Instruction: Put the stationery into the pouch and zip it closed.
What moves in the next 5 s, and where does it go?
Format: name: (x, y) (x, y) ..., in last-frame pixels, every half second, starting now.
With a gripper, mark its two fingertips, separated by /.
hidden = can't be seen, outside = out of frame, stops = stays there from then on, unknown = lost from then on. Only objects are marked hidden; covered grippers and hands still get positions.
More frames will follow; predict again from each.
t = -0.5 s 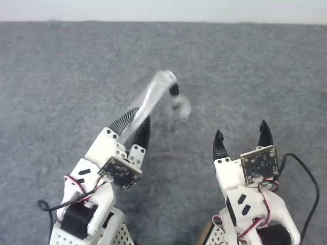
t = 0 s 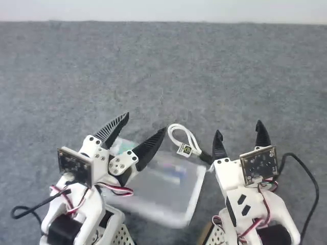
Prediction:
left gripper: (128, 112)/(167, 127) (128, 112)/(151, 120) (128, 111)/(135, 113) (131, 111)/(134, 112) (131, 113)/(134, 114) (123, 127)/(126, 128) (114, 141)/(117, 141) (109, 150)/(112, 150) (109, 155)/(112, 155) (108, 158)/(111, 158) (108, 158)/(111, 158)
right gripper: (218, 130)/(259, 120) (218, 129)/(242, 123) (218, 128)/(225, 127) (219, 128)/(222, 127) (221, 130)/(225, 130) (230, 147)/(234, 146) (239, 163)/(242, 163) (249, 173)/(252, 173) stops

